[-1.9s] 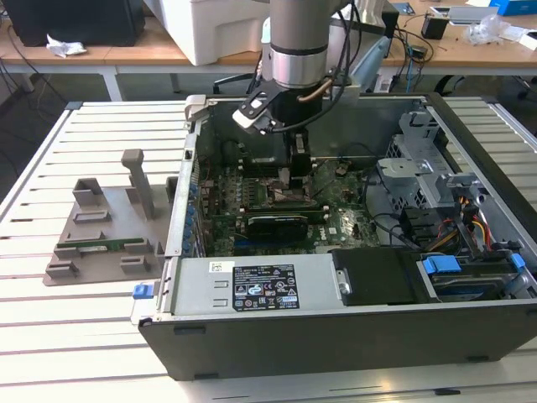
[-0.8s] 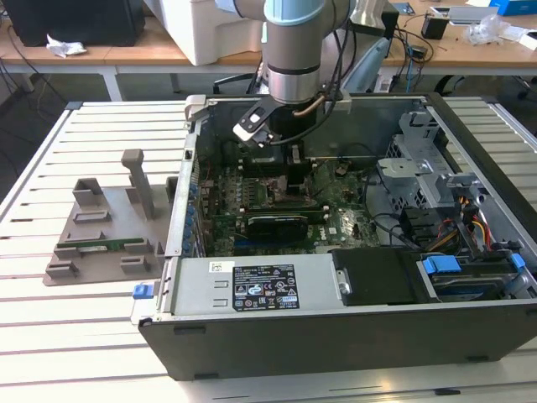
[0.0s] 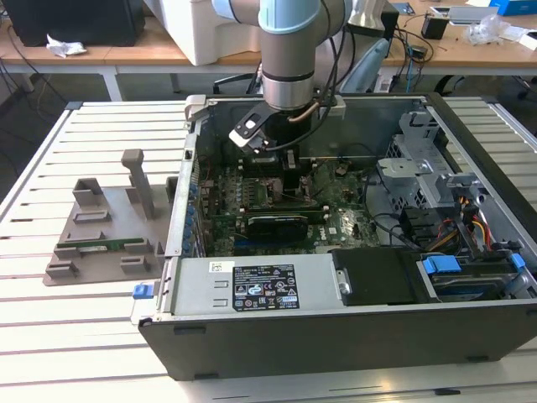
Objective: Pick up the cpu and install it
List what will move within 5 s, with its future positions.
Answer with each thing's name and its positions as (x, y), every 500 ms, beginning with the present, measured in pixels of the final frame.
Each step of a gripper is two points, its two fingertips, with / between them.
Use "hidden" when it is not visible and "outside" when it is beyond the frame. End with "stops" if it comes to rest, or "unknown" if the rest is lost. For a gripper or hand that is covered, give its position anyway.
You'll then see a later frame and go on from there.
gripper: (288, 197)/(285, 182) (288, 199)/(285, 183) (288, 200)/(285, 184) (289, 201)/(285, 181) (289, 195)/(286, 176) (288, 192)/(286, 181) (287, 188)/(286, 187) (286, 190)/(286, 189) (291, 191)/(291, 191) (294, 185)/(294, 185) (295, 173)/(295, 173)

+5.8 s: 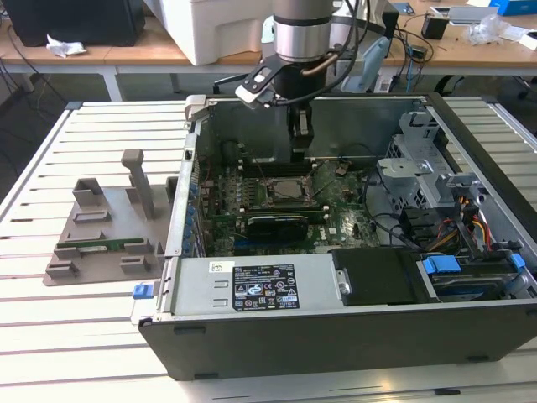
gripper: (296, 161)/(296, 161) (297, 156)/(297, 156) (297, 151)/(297, 151) (298, 146)/(298, 146) (298, 146)/(298, 146) (298, 146)/(298, 146) (298, 146)/(298, 146) (298, 146)/(298, 146) (299, 146)/(299, 146) (307, 146)/(307, 145) (316, 145)/(315, 145)

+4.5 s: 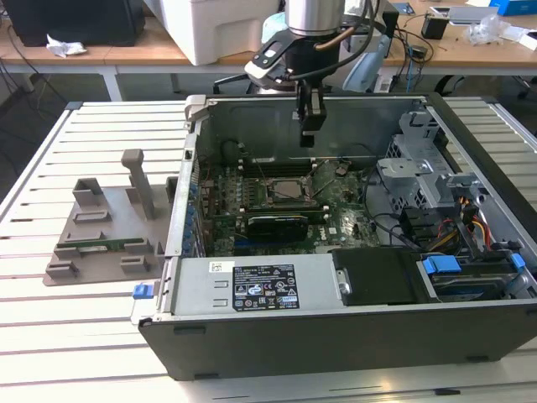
gripper: (307, 146)/(307, 145) (316, 145)/(315, 145) (323, 145)/(323, 145) (334, 144)/(334, 144) (336, 148)/(336, 148) (345, 151)/(345, 151) (351, 156)/(351, 156) (350, 161)/(350, 161) (347, 166)/(347, 166) (341, 167)/(341, 167) (338, 168)/(338, 168)

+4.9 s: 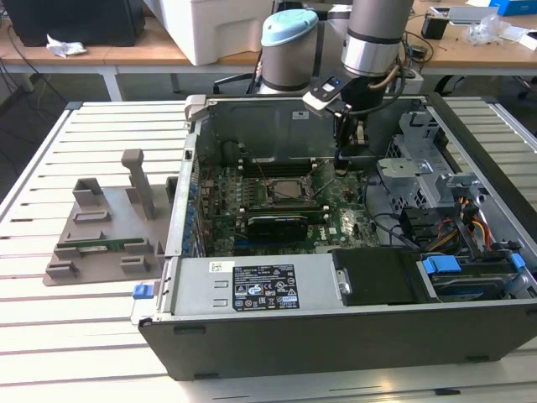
metal socket load plate: (320, 179) (315, 177) (312, 177) (310, 176) (308, 176) (294, 185) (288, 190) stops
thin metal socket lever: (316, 169) (312, 168) (309, 167) (306, 167) (305, 167) (302, 167) (299, 167) (297, 168) (295, 170) (291, 172) (288, 176)
gripper: (339, 168)/(339, 168) (330, 169)/(330, 169) (324, 169)/(324, 169) (319, 169)/(319, 169) (314, 170)/(314, 169) (310, 170)/(310, 170) (305, 170)/(305, 170) (301, 171)/(301, 170) (294, 172)/(294, 171) (288, 176)/(288, 176) (282, 181)/(282, 181)

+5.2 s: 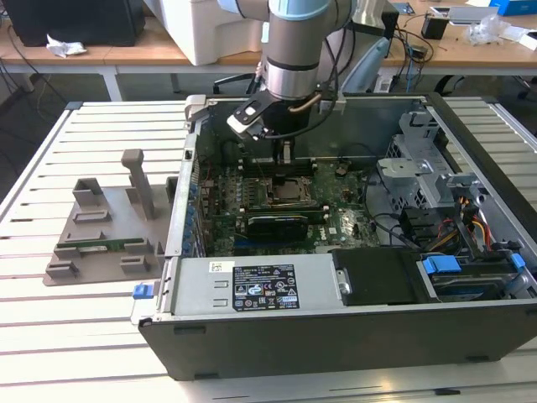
gripper: (278, 183)/(278, 183) (272, 186)/(272, 186) (267, 187)/(267, 187) (273, 187)/(273, 187) (281, 185)/(281, 185) (281, 180)/(281, 179) (271, 182)/(271, 182) (268, 183)/(268, 183) (268, 186)/(268, 186) (268, 187)/(268, 187) (273, 187)/(272, 187)

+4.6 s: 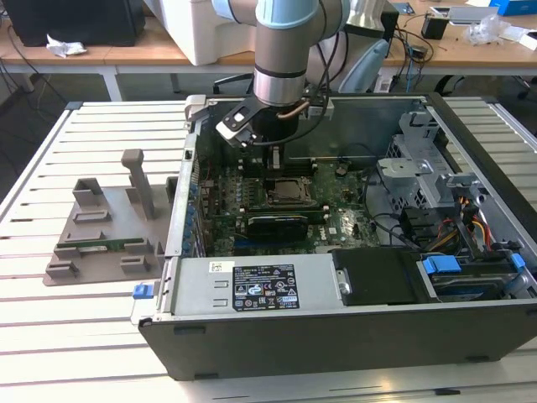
gripper: (268, 187)/(268, 187) (273, 187)/(273, 187) (278, 182)/(278, 182) (282, 178)/(282, 178) (290, 183)/(290, 183) (290, 177)/(290, 177) (291, 164)/(291, 163) (292, 158)/(292, 158) (294, 160)/(294, 160) stops

